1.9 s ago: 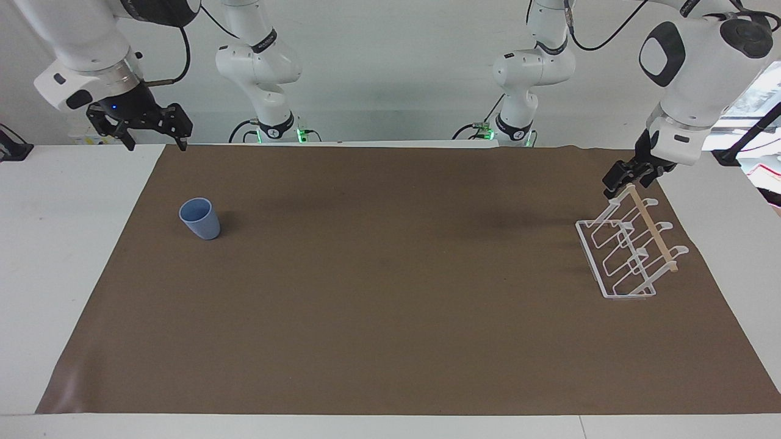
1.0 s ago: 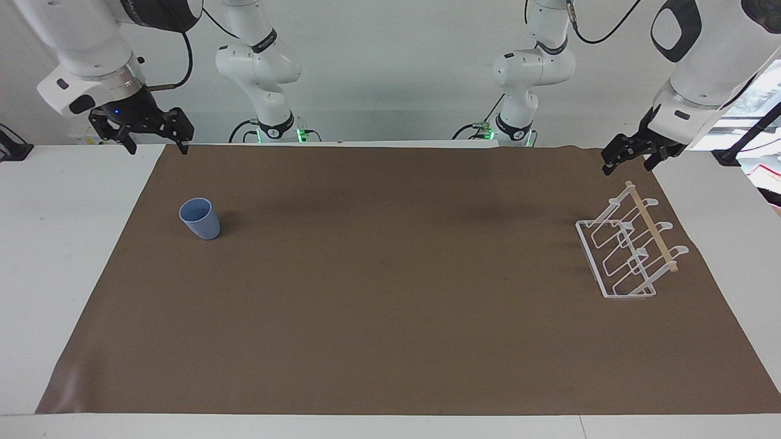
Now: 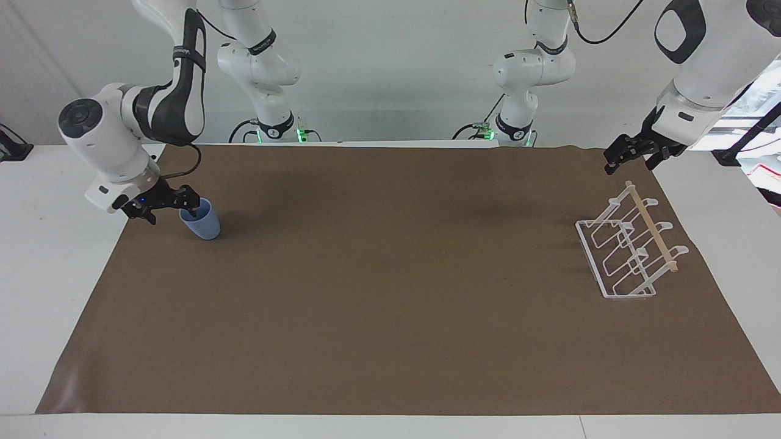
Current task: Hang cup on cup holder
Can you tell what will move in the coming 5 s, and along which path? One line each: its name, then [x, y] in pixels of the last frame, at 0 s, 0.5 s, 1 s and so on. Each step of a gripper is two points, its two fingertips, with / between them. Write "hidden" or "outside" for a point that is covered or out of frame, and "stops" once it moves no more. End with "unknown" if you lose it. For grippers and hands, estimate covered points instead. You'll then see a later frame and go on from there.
blue plastic cup: [200, 218] [200, 218] [200, 218] [204, 218] [225, 209] [291, 198] [385, 183] [444, 168] [460, 162] stops
robot's left gripper: [612, 170]/[650, 165] [612, 170]/[650, 165] [612, 170]/[650, 165] [611, 170]/[649, 165] [613, 170]/[651, 164] [613, 177]/[641, 159] [562, 181]/[572, 154] [500, 170]/[502, 140] [481, 168]/[480, 137] [461, 174]/[461, 146] [460, 174]/[461, 150]
robot's right gripper: [156, 221]/[194, 214] [166, 220]/[201, 212] [166, 220]/[198, 211] [186, 222]/[194, 219] [206, 216]/[207, 215] [282, 206]/[283, 205] [375, 193]/[376, 192] [441, 172]/[442, 171] [449, 168]/[449, 167] stops

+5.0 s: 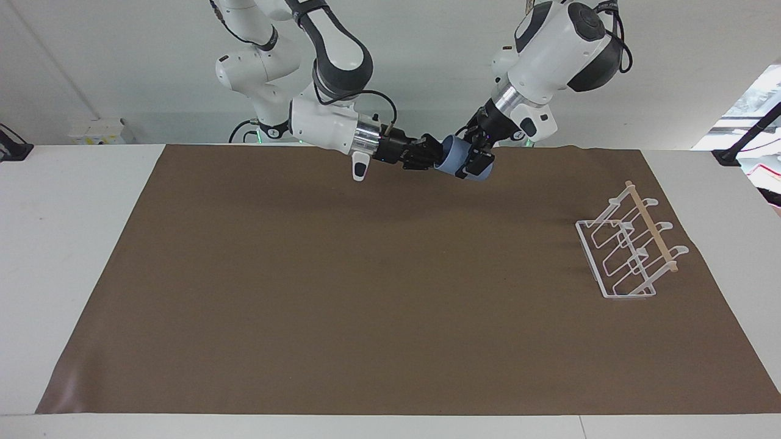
blue plastic cup: [464, 159] [485, 165] [540, 181] [586, 206] [615, 219] [642, 227] [651, 235] [647, 244] [642, 259] [633, 262] [629, 264]
robot's left gripper: [460, 174]/[461, 150] [482, 181]/[479, 156] [541, 196]/[536, 171] [588, 222]/[587, 194] [616, 238]/[617, 206] [651, 244]/[647, 212] [656, 252]/[650, 221] [653, 262]/[649, 231] [655, 270]/[651, 238] [646, 270]/[639, 235] [625, 242]/[627, 204]
robot's right gripper: [451, 166]/[455, 163] [422, 184]/[438, 170] [325, 214]/[349, 201] [222, 221]/[259, 213] [146, 167]/[195, 165] [146, 154]/[194, 153] stops

